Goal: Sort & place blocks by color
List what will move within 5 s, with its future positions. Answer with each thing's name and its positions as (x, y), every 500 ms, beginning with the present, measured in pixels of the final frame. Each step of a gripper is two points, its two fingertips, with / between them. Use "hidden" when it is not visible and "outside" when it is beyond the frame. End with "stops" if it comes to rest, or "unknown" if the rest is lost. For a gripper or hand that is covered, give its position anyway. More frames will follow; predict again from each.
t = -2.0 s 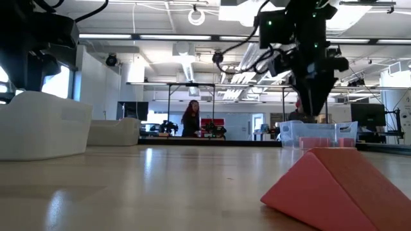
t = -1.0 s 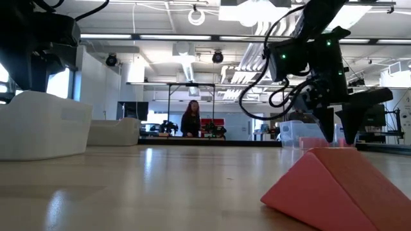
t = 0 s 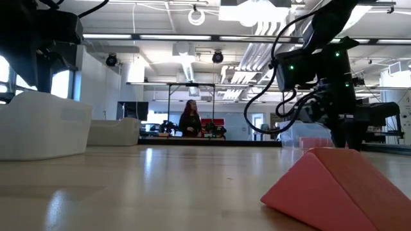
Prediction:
orange rectangular block: hidden (294, 125) (234, 71) (216, 40) (215, 25) (213, 17) (211, 18) (211, 18) (213, 14) (191, 36) (163, 65)
robot's left gripper: (46, 95)/(32, 86) (68, 82)/(55, 70) (114, 43)/(98, 30) (142, 19)/(127, 8) (171, 12)/(159, 2) (190, 5)/outside (206, 10)/outside (214, 20)/(204, 12) (210, 5)/(207, 3) (195, 39)/(192, 38) (164, 75)/(162, 76)
robot's right gripper: (351, 155)/(344, 153) (303, 131)/(300, 131) (241, 78)/(239, 82) (221, 40)/(218, 49) (221, 24)/(216, 35) (222, 19)/(216, 32) (220, 17)/(213, 30) (219, 18)/(212, 31) (220, 15)/(213, 28) (212, 30)/(204, 49) (221, 30)/(213, 53)

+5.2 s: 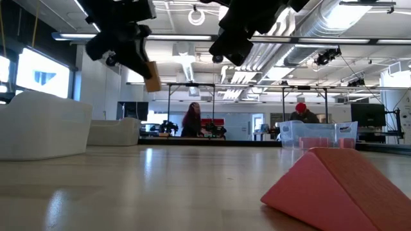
orange rectangular block: (152, 76) (140, 84) (128, 91) (116, 98) (118, 115) hidden hidden hidden hidden hidden hidden
robot's left gripper: (152, 76)/(151, 77) (135, 82)/(136, 83) (119, 96)/(119, 97) (115, 97)/(117, 98) (117, 111)/(118, 112) (116, 116)/(119, 119) (111, 116)/(115, 120) (119, 110)/(122, 113) (129, 109)/(129, 110) (124, 107)/(121, 108) (116, 107)/(113, 109)
robot's right gripper: (222, 32)/(213, 54) (222, 38)/(215, 58) (223, 38)/(215, 57) (218, 40)/(213, 59) (218, 40)/(213, 59) (221, 36)/(216, 56) (235, 22)/(222, 45) outside/(257, 17) outside outside outside

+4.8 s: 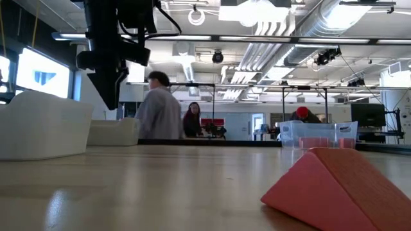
red triangular block: (342, 192) (342, 192) (342, 192) (341, 193) (348, 194) (335, 172) (308, 120) (294, 90) (284, 86) (292, 95) (305, 106)
robot's left gripper: (115, 107)/(112, 109) (117, 107)/(115, 108) (120, 106)/(118, 108) (124, 106)/(122, 108) (124, 106)/(122, 108) (123, 106)/(122, 108) (131, 105)/(130, 106) (134, 103)/(133, 103) (135, 99)/(131, 98) (133, 98)/(129, 98) (137, 97)/(133, 96)
robot's right gripper: outside outside/(292, 38) (301, 85)/(331, 120) (298, 160)/(331, 179) (314, 221)/(347, 226) (331, 203)/(342, 205) (285, 122)/(293, 125) (298, 87)/(303, 84) (282, 87)/(285, 83) (303, 93)/(305, 88) (307, 105)/(313, 102)

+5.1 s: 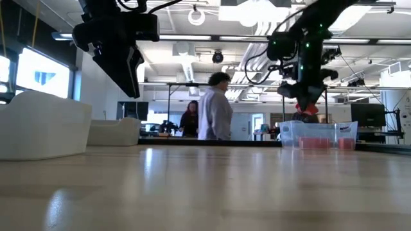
red triangular block: (307, 108) (302, 122) (297, 135) (293, 143) stops
robot's left gripper: (137, 97)/(133, 96) (137, 97)/(133, 96) (137, 97)/(133, 96) (138, 97)/(133, 96) (142, 95)/(138, 94) (143, 94)/(139, 93) (143, 94)/(139, 93) (143, 94)/(140, 93) (144, 94)/(141, 92) (151, 91)/(149, 88) (159, 87)/(157, 84)
robot's right gripper: (304, 109)/(309, 106) (291, 119)/(298, 119) (287, 119)/(298, 119) (292, 111)/(303, 109) (303, 93)/(315, 94) (349, 80)/(354, 87) outside outside outside outside outside

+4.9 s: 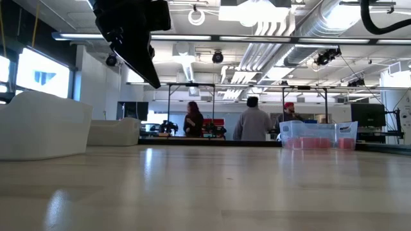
orange cube block: hidden hidden hidden (358, 83) (304, 47) (256, 10) hidden hidden hidden hidden hidden
robot's left gripper: (159, 87)/(157, 84) (162, 85)/(161, 81) (180, 74)/(180, 68) (197, 58)/(198, 45) (214, 27)/(217, 7) outside outside outside outside outside outside
robot's right gripper: outside outside outside (403, 108)/outside (292, 46)/(295, 56) outside outside outside outside outside outside

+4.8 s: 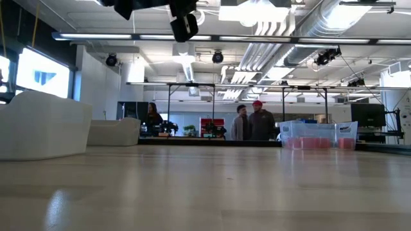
orange cube block: hidden hidden (180, 78) (154, 91) (129, 104) hidden hidden hidden hidden hidden hidden
robot's left gripper: outside (207, 15)/(206, 2) (180, 85)/(183, 80) (142, 100)/(146, 101) (122, 103)/(126, 106) (120, 106)/(127, 109) (154, 80)/(159, 73) (152, 53)/(151, 40) (129, 41)/(121, 27) (114, 43)/(103, 30) (109, 50)/(97, 38)
robot's right gripper: outside outside (221, 2)/(226, 6) (224, 12)/(230, 15) (225, 15)/(230, 17) (225, 14)/(230, 17) (238, 34)/(243, 35) (255, 82)/(262, 82) (287, 93)/(294, 96) (301, 71)/(307, 78) (313, 67)/(315, 77)

